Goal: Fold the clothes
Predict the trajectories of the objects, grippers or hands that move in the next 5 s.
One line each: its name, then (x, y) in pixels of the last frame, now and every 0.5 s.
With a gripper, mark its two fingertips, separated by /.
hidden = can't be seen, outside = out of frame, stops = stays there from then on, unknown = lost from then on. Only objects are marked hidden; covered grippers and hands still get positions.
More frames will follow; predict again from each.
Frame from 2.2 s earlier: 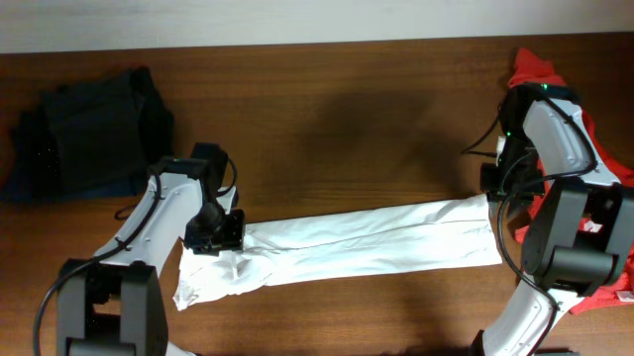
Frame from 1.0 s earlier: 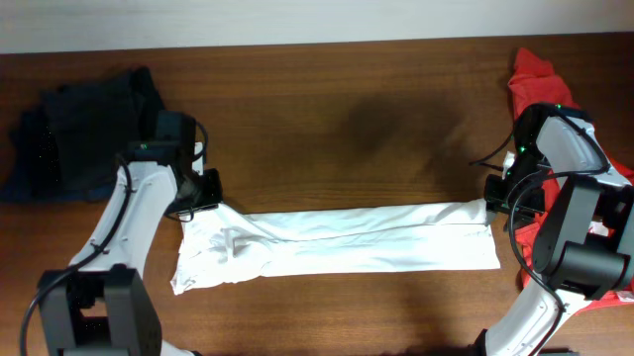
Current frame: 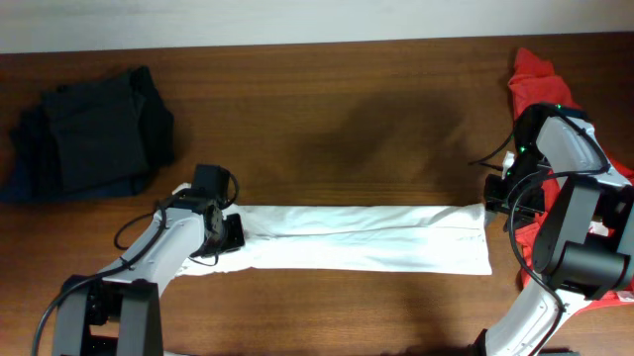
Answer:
white garment: (332, 238) (326, 236) (328, 234) (331, 233) (336, 226) (341, 219) (342, 214) (328, 214) (323, 214) stops
robot's left gripper: (219, 246)/(233, 243) (200, 209)/(223, 204) (207, 255)/(214, 253) (215, 239)/(223, 237) (188, 215)/(215, 205) (183, 222)/(212, 211) stops
robot's right gripper: (486, 225)/(503, 230) (486, 225)/(503, 230) (486, 224)/(503, 229) (486, 224)/(503, 229) (465, 239)/(487, 246) (462, 240)/(463, 240) (462, 197)/(463, 197) (391, 207)/(398, 206) (387, 205)/(403, 203) (396, 212)/(397, 212) (388, 210)/(388, 210)

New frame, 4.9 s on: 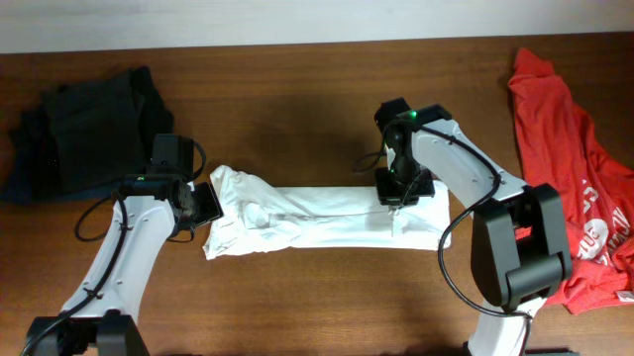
white garment: (323, 216) (318, 216) (318, 216) (307, 213) (295, 211) (299, 212) (307, 213) (314, 213) (320, 213) (323, 212) (341, 208)
robot's left gripper: (183, 223)/(213, 211) (183, 223)/(213, 211) (199, 218)/(235, 211) (240, 223)/(241, 222) (221, 190)/(222, 190) (275, 183)/(276, 183) (262, 185)/(262, 185) (332, 194)/(332, 194) (298, 151)/(314, 146) (261, 189)/(280, 186) (260, 213)/(279, 211)
robot's right gripper: (396, 208)/(397, 208) (348, 216)/(370, 213) (410, 210)/(431, 212) (424, 208)/(448, 210) (456, 204)/(485, 209) (456, 203)/(485, 207) (455, 208)/(484, 212) (455, 208)/(484, 212) (411, 209)/(436, 211) (352, 247)/(357, 247) (408, 195)/(412, 195)

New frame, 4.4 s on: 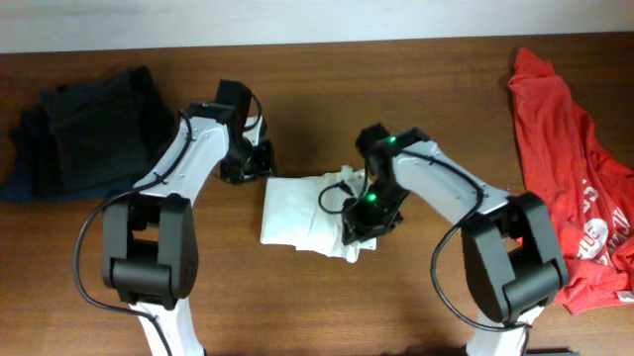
white garment: (320, 213) (337, 209) (355, 205) (362, 211) (233, 125) (160, 128) (87, 132) (79, 132) stops
robot's left gripper: (258, 178)/(277, 175) (261, 211)/(279, 209) (279, 160)/(305, 162) (354, 199)/(359, 200) (235, 114)/(236, 114) (101, 90)/(102, 89) (27, 116)/(70, 94) (160, 108)/(205, 103) (189, 203)/(237, 200) (164, 227)/(222, 233) (163, 230)/(221, 236)
robot's right gripper: (346, 244)/(358, 242) (403, 202)/(403, 202) (428, 197)/(442, 197) (436, 205)/(454, 208) (453, 206)/(472, 209) (454, 206)/(473, 209) (453, 206)/(475, 209) (415, 198)/(456, 203) (419, 235)/(462, 240) (451, 234)/(504, 232) (456, 235)/(511, 232)

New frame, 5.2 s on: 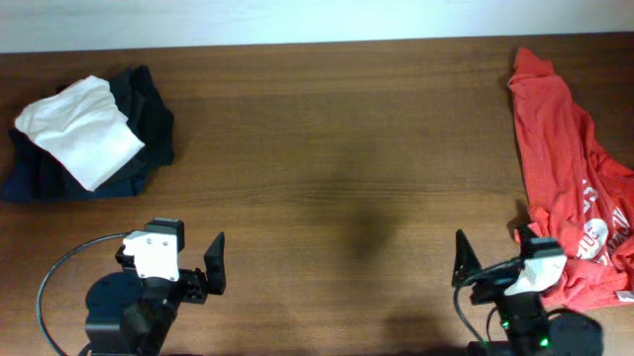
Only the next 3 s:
robot's right gripper: (459, 230)/(517, 223) (448, 210)/(503, 201) (441, 218)/(492, 212) stops

